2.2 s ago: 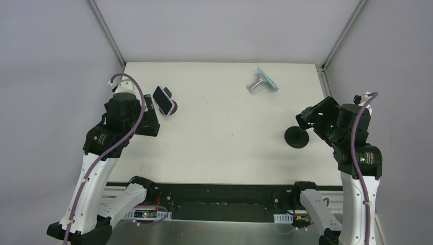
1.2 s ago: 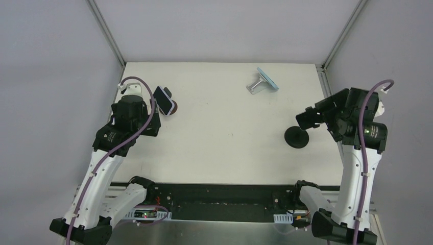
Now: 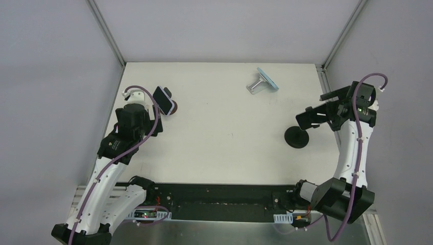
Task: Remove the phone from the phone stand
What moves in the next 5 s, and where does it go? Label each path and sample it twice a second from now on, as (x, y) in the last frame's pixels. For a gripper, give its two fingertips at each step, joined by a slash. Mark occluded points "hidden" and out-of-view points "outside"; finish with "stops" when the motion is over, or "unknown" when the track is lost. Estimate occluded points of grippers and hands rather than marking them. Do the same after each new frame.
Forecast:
black phone: (313, 117) (313, 117) (312, 117) (311, 116) (292, 118) (267, 119) (246, 123) (239, 129) (237, 128) (238, 130) (242, 135)
black round-base phone stand: (300, 131) (300, 131) (300, 131) (300, 131) (279, 133) (252, 136) (229, 141) (221, 149) (222, 151) (221, 155) (220, 159)
robot's left gripper: (134, 122)/(158, 120) (134, 122)/(157, 120) (134, 121)/(158, 119) (134, 121)/(158, 119) (133, 121)/(157, 118) (148, 112)/(170, 111) (197, 119)/(209, 133) (220, 127)/(227, 145) (230, 131)/(235, 145) (236, 143)/(237, 145) (237, 149)/(237, 152)
robot's right gripper: (322, 100)/(329, 121) (316, 100)/(324, 119) (315, 100)/(324, 119) (317, 103)/(325, 119) (307, 101)/(317, 114) (265, 98)/(278, 105) (232, 112)/(243, 111) (227, 123)/(233, 118) (225, 123)/(230, 117) (227, 127)/(232, 119) (233, 139)/(234, 121)

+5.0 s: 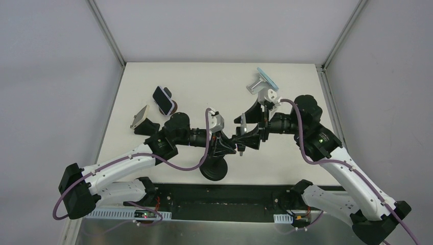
black phone: (242, 135) (244, 135) (240, 129) (230, 117) (232, 118) (233, 120) (235, 121) (236, 121) stops
black round-base phone stand: (220, 159) (228, 160) (239, 152) (231, 134) (231, 134) (231, 135) stops
robot's left gripper: (237, 149)/(237, 152) (236, 137)/(237, 157) (212, 139)/(219, 159) (194, 134)/(208, 151) (195, 135)/(208, 152) (195, 135)/(209, 151) (199, 133)/(212, 149) (200, 132)/(214, 148) (202, 130)/(216, 147) (205, 125)/(219, 141) (221, 118)/(235, 133)
robot's right gripper: (233, 138)/(234, 121) (233, 138)/(236, 122) (227, 129)/(235, 116) (218, 112)/(231, 102) (223, 118)/(236, 108) (220, 121)/(237, 109) (225, 121)/(240, 109) (224, 120)/(238, 107) (224, 120)/(238, 109) (225, 119)/(237, 110) (224, 121)/(236, 113)

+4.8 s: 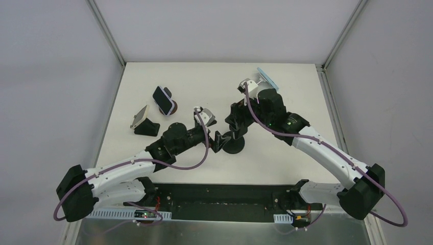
robot's left gripper: (217, 121)/(231, 136) (223, 115)/(236, 129) (229, 119)/(238, 133) (235, 119)/(242, 133) (239, 123)/(242, 130) (239, 124)/(242, 131) (239, 123)/(242, 131) (239, 125)/(242, 133) (238, 129)/(241, 138) (237, 127)/(240, 142) (236, 128)/(237, 144)
robot's right gripper: (226, 119)/(237, 111) (224, 123)/(235, 114) (223, 124)/(234, 116) (223, 124)/(233, 116) (224, 120)/(235, 112) (225, 120)/(236, 112) (227, 120)/(236, 110) (229, 124)/(236, 113) (232, 129)/(237, 118) (233, 130)/(238, 119) (235, 131)/(240, 120)

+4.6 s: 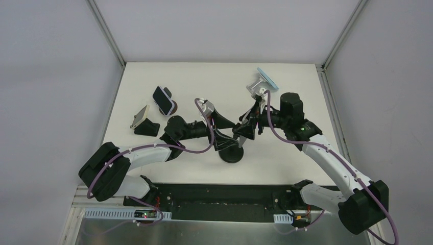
black phone: (246, 127) (246, 124) (247, 120) (251, 114) (265, 122) (273, 129) (262, 134) (259, 137) stops
robot's left gripper: (236, 126)/(239, 142) (233, 130)/(234, 146) (229, 129)/(231, 143) (222, 126)/(227, 139) (202, 115)/(216, 128) (194, 116)/(210, 128) (194, 117)/(209, 128) (194, 117)/(209, 129) (193, 118)/(209, 129) (204, 122)/(216, 138) (227, 120)/(235, 137)
robot's right gripper: (234, 130)/(239, 119) (235, 130)/(240, 119) (233, 125)/(237, 115) (242, 100)/(252, 94) (272, 111)/(287, 115) (267, 121)/(280, 127) (254, 129)/(267, 134) (253, 131)/(266, 135) (252, 132)/(268, 137) (257, 112)/(274, 119) (267, 111)/(285, 115)

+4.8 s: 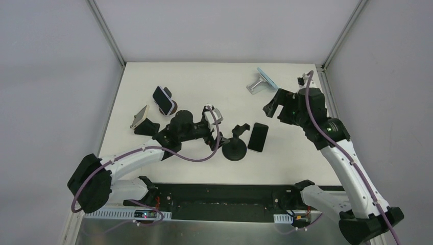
black round-base phone stand: (235, 143) (233, 125) (231, 107) (229, 83) (216, 71) stops
robot's left gripper: (222, 122)/(230, 140) (236, 119)/(241, 133) (242, 124)/(242, 125) (231, 71)/(232, 71) (216, 58)/(217, 58) (205, 57)/(220, 63) (189, 69)/(208, 74) (170, 98)/(190, 99) (167, 113)/(186, 116) (167, 115)/(186, 119) (165, 116)/(185, 120)
robot's right gripper: (265, 108)/(282, 113) (269, 117)/(287, 120) (269, 119)/(287, 122) (267, 118)/(285, 124) (266, 117)/(284, 124) (268, 113)/(286, 121) (269, 105)/(285, 115) (268, 103)/(284, 113) (269, 97)/(286, 105) (278, 86)/(295, 92) (288, 70)/(297, 81)

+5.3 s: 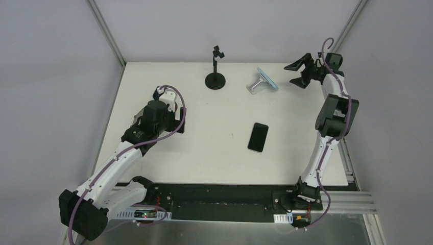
phone in light blue case: (268, 79) (268, 79) (268, 79) (268, 79) (268, 79) (267, 79) (267, 77) (268, 70) (271, 60) (255, 68) (242, 81)
robot's left gripper: (165, 116)/(185, 121) (166, 117)/(185, 122) (166, 117)/(185, 122) (166, 117)/(185, 122) (166, 117)/(185, 122) (166, 117)/(185, 122) (166, 117)/(185, 122) (166, 117)/(185, 122) (167, 114)/(187, 118) (197, 93)/(212, 91) (216, 87)/(225, 83)
robot's right gripper: (285, 68)/(290, 80) (286, 76)/(285, 93) (282, 73)/(275, 89) (282, 76)/(276, 90) (276, 79)/(272, 88) (275, 81)/(272, 86) (274, 82)/(273, 83) (276, 75)/(275, 76) (279, 63)/(279, 64) (265, 74)/(265, 75) (257, 87)/(257, 87)

